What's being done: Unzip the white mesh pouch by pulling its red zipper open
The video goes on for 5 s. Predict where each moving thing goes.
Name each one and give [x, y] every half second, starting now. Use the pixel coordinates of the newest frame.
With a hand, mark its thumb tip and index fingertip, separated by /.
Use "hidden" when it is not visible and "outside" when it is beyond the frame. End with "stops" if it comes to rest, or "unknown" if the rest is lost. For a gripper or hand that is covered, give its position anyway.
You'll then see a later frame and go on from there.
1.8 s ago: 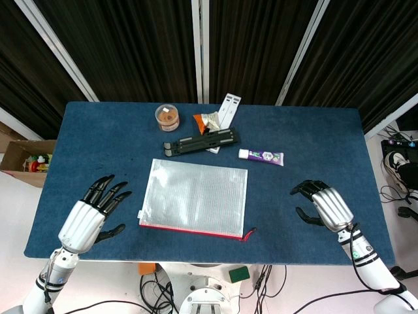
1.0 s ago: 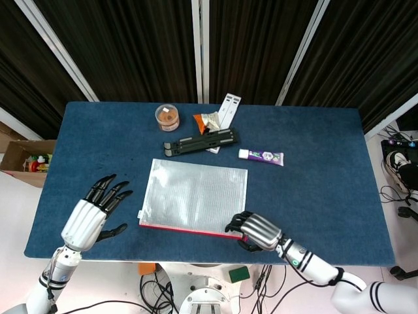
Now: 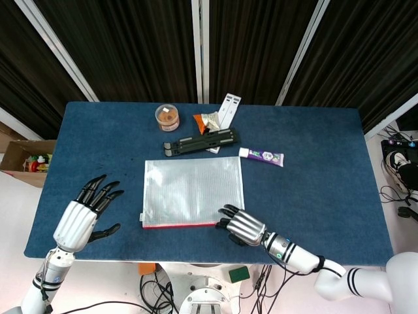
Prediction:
left robot hand: [120, 226]/[124, 192] [126, 225]/[132, 191] [128, 226]/[135, 192] [133, 226]/[142, 192] [167, 225]/[181, 201] [218, 222]/[230, 212] [242, 222]/[251, 216] [245, 222]/[251, 217] [245, 222]/[249, 217] [245, 221]/[248, 218] [242, 217]/[246, 214]
right robot hand: [229, 235]/[216, 226] [249, 228]/[238, 217] [251, 232]/[239, 221] [251, 230]/[239, 218] [295, 206]/[285, 190] [319, 191]/[311, 173] stops

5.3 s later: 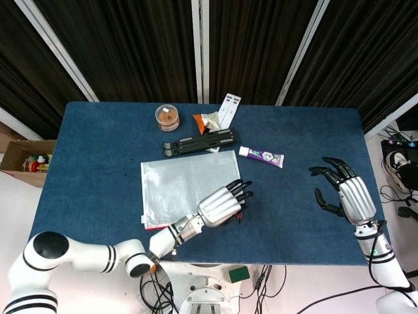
white mesh pouch with red zipper: [191, 189] [184, 189] [179, 190] [176, 190] [175, 189] [175, 189] [174, 189] [173, 187] [172, 184] [172, 181] [174, 180]
left robot hand: [239, 213]/[244, 209] [213, 201]/[213, 196] [201, 200]/[201, 195] [201, 198]/[201, 193] [203, 196]/[202, 191] [200, 195]/[200, 190] [194, 194]/[193, 189] [179, 196]/[178, 192] [172, 194]/[171, 191] [173, 196]/[172, 192] [171, 198]/[170, 195]
right robot hand: [317, 188]/[309, 169] [296, 193]/[289, 184] [239, 191]/[229, 179] [210, 196]/[199, 183] [204, 199]/[194, 188] [201, 198]/[194, 190] [197, 195]/[194, 186] [192, 187]/[189, 180] [193, 182]/[190, 173] [191, 179]/[189, 168] [192, 175]/[189, 164]

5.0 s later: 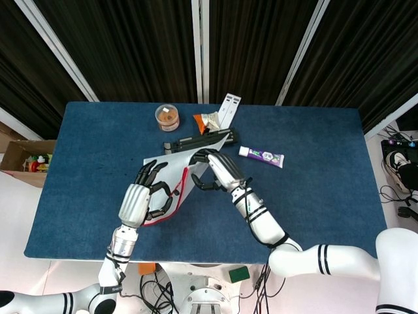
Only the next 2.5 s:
white mesh pouch with red zipper: [174, 180] [179, 171] [181, 166] [183, 171] [195, 186] [199, 192]
left robot hand: [171, 198]/[170, 195] [155, 201]/[153, 198] [127, 200]/[126, 197] [118, 203]/[116, 200] [120, 209]/[116, 179] [92, 199]/[84, 168]
right robot hand: [192, 175]/[189, 164] [200, 169]/[198, 162] [215, 167]/[213, 162] [218, 176]/[216, 171] [225, 209]/[218, 203] [264, 232]/[249, 189]

